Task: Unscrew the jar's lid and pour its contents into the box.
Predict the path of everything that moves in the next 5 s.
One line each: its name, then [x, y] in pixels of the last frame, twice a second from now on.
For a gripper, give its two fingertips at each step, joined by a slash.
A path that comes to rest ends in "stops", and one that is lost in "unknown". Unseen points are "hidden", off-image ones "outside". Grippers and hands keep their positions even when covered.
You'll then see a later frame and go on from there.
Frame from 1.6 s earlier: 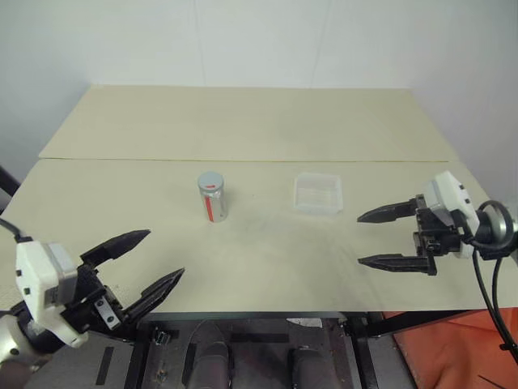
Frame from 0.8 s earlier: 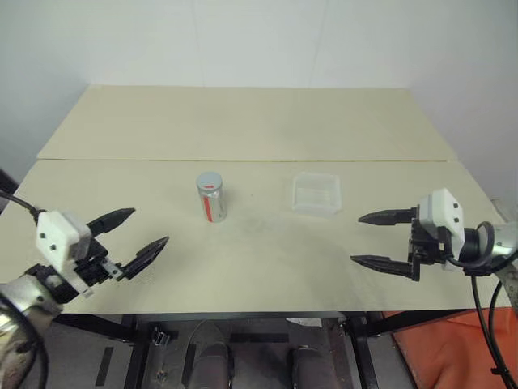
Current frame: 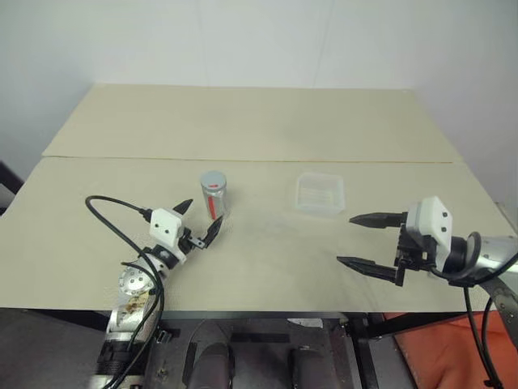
silver jar with red stripe: [213, 199] [215, 199] [216, 199] [229, 201] [259, 207] [269, 211] [270, 216] [270, 222] [272, 230] [276, 241] [274, 240]
gray lid with red mark: [211, 181] [213, 181] [215, 181] [228, 184] [259, 189] [270, 194] [270, 199] [270, 205] [273, 214] [278, 224] [275, 223]
left gripper: [193, 199]/[223, 215] [198, 194]/[226, 205] [202, 189]/[228, 196] [219, 189]/[242, 197] [256, 194]/[274, 208] [263, 202]/[282, 218] [266, 205]/[283, 223] [268, 209]/[284, 230] [273, 216]/[287, 240] [279, 225]/[292, 252] [277, 224]/[289, 251]
right gripper: [349, 220]/[337, 258] [350, 216]/[337, 253] [352, 212]/[337, 249] [334, 198]/[315, 231] [288, 165]/[260, 192] [275, 171]/[248, 200] [271, 178]/[250, 206] [267, 186]/[251, 213] [264, 196]/[258, 225] [268, 205]/[278, 236] [288, 189]/[297, 225]

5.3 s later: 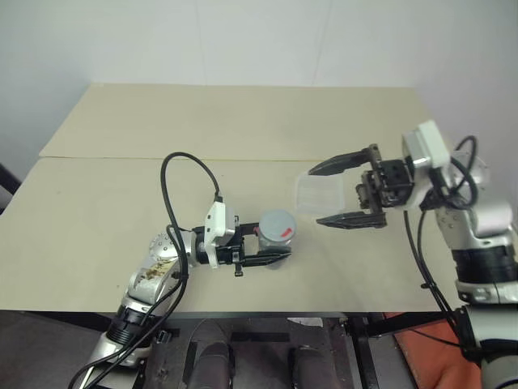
silver jar with red stripe: [275, 241] [277, 230] [280, 220] [281, 218] [281, 218] [280, 227] [285, 245] stops
gray lid with red mark: [277, 224] [279, 213] [281, 204] [282, 202] [282, 201] [282, 211] [287, 228] stops
left gripper: [278, 225]/[291, 252] [277, 215]/[291, 238] [276, 206]/[292, 228] [277, 204]/[293, 225] [277, 204]/[293, 225] [278, 212]/[293, 234] [287, 228]/[299, 258] stops
right gripper: [308, 173]/[316, 221] [290, 178]/[277, 218] [278, 177]/[257, 214] [281, 175]/[256, 209] [277, 182]/[259, 208] [272, 194]/[259, 220] [263, 216]/[275, 253] [261, 214]/[280, 251] [281, 197]/[295, 241] [285, 205]/[297, 252] [277, 202]/[285, 249]

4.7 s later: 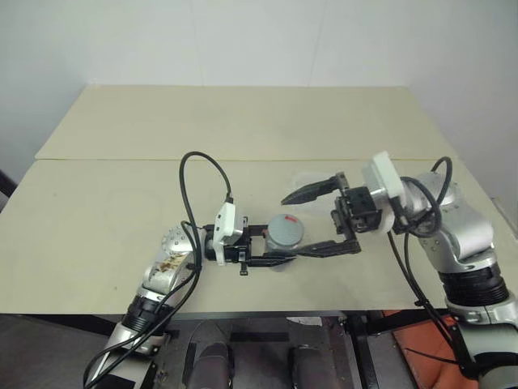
silver jar with red stripe: [283, 245] [283, 244] [282, 242] [278, 241] stops
gray lid with red mark: [286, 229] [285, 228] [284, 227] [279, 225] [274, 223] [277, 224] stops
left gripper: [286, 229]/[296, 257] [285, 228]/[296, 255] [285, 226]/[295, 253] [279, 224]/[291, 251] stops
right gripper: [281, 203]/[291, 251] [274, 201]/[280, 248] [268, 199]/[269, 245] [278, 199]/[278, 244] [291, 199]/[290, 240] [286, 200]/[286, 243] [271, 197]/[270, 241] [279, 198]/[278, 241] [298, 187]/[293, 227] [296, 192]/[292, 233] [288, 199]/[286, 242]

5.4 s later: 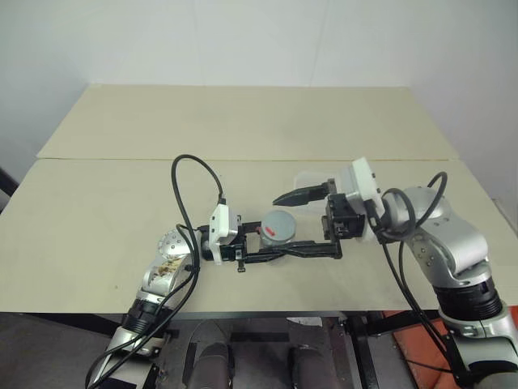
silver jar with red stripe: [277, 241] [277, 242] [276, 241] [276, 242] [276, 243] [274, 236] [275, 224] [275, 184] [287, 160] [302, 154] [306, 150]
gray lid with red mark: [278, 225] [278, 226] [278, 225] [279, 223] [298, 212] [362, 217] [366, 250] [370, 254] stops
left gripper: [279, 224]/[291, 252] [279, 225]/[291, 252] [278, 225]/[290, 251] [279, 226]/[290, 252] [278, 226]/[290, 254] [275, 221]/[288, 246] [274, 211]/[288, 234] [271, 174]/[289, 191] [283, 147]/[297, 163] [299, 160]/[316, 149] [303, 156]/[320, 144]
right gripper: [272, 203]/[273, 247] [272, 204]/[272, 248] [271, 209]/[272, 241] [272, 207]/[272, 239] [293, 197]/[289, 226] [364, 206]/[350, 225] [369, 235]/[353, 252] [376, 213]/[351, 233] [370, 205]/[344, 226] [373, 209]/[344, 229] [376, 211]/[346, 230]

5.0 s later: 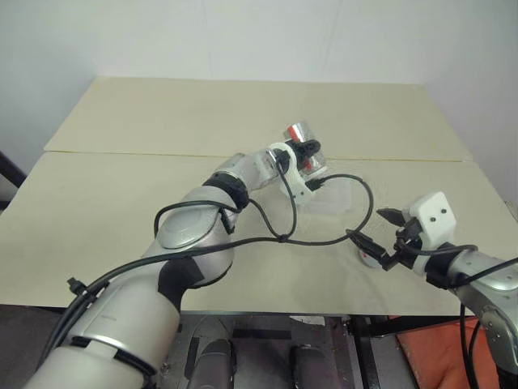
silver jar with red stripe: [306, 150] [305, 137] [304, 123] [315, 144] [310, 135] [295, 146] [290, 109] [317, 143] [318, 135] [266, 136] [264, 160]
left gripper: [303, 156]/[320, 144] [302, 144]/[319, 130] [301, 131]/[317, 116] [310, 148]/[331, 141] [306, 143]/[325, 128] [287, 141]/[304, 152] [291, 118]/[296, 92] [312, 147]/[333, 139] [313, 142]/[333, 128] [257, 135]/[279, 137] [254, 156]/[275, 161]
right gripper: [376, 211]/[346, 230] [375, 213]/[345, 232] [374, 215]/[344, 235] [377, 228]/[347, 246] [380, 230]/[349, 246] [376, 227]/[346, 244] [373, 233]/[343, 250] [383, 252]/[349, 265] [388, 246]/[354, 259] [378, 235]/[347, 251] [372, 233]/[342, 250]

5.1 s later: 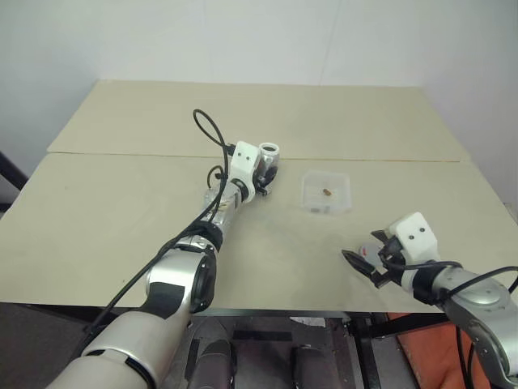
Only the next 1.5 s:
silver jar with red stripe: [266, 166] [263, 174] stops
left gripper: [256, 161]/[277, 167] [248, 168]/[281, 177] [236, 172]/[267, 183] [193, 211]/[213, 236]
right gripper: [371, 233]/[342, 250] [371, 230]/[342, 248] [372, 225]/[343, 244] [384, 222]/[357, 245]

